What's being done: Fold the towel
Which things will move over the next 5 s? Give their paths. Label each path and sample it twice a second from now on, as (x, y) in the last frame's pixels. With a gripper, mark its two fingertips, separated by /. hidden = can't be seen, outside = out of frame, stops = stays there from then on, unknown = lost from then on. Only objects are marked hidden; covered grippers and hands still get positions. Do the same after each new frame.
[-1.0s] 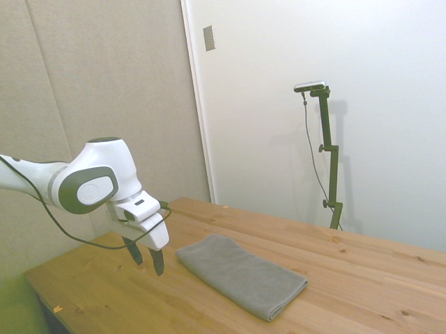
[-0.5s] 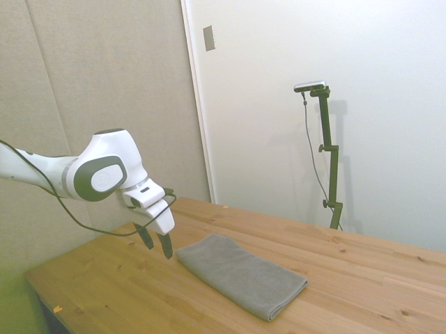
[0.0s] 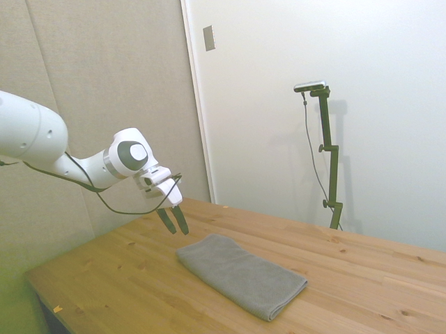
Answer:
gray towel: (242, 274) (242, 274) (242, 274) (242, 274) (242, 274) (241, 273) (239, 271) (237, 269) (238, 265) (242, 264) (254, 272)
gripper: (186, 232)/(175, 231) (189, 227)/(183, 231) (196, 236)/(190, 241) (202, 240)/(195, 246) (205, 241)/(198, 247) (203, 245)/(198, 249) (202, 245)/(199, 248) (198, 234)/(198, 235) (206, 225)/(206, 225) (219, 223)/(219, 223) (248, 241)/(248, 240)

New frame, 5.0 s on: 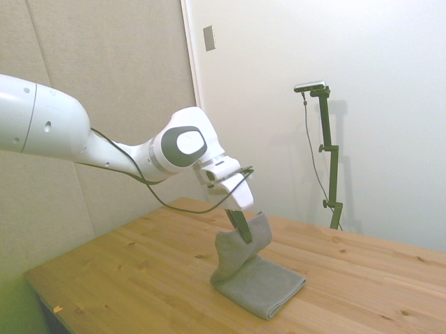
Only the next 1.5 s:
gray towel: (254, 272) (258, 277) (262, 282) (265, 285)
gripper: (248, 241)/(248, 240) (270, 264)/(270, 264) (275, 266)/(273, 265) (267, 267)/(258, 260)

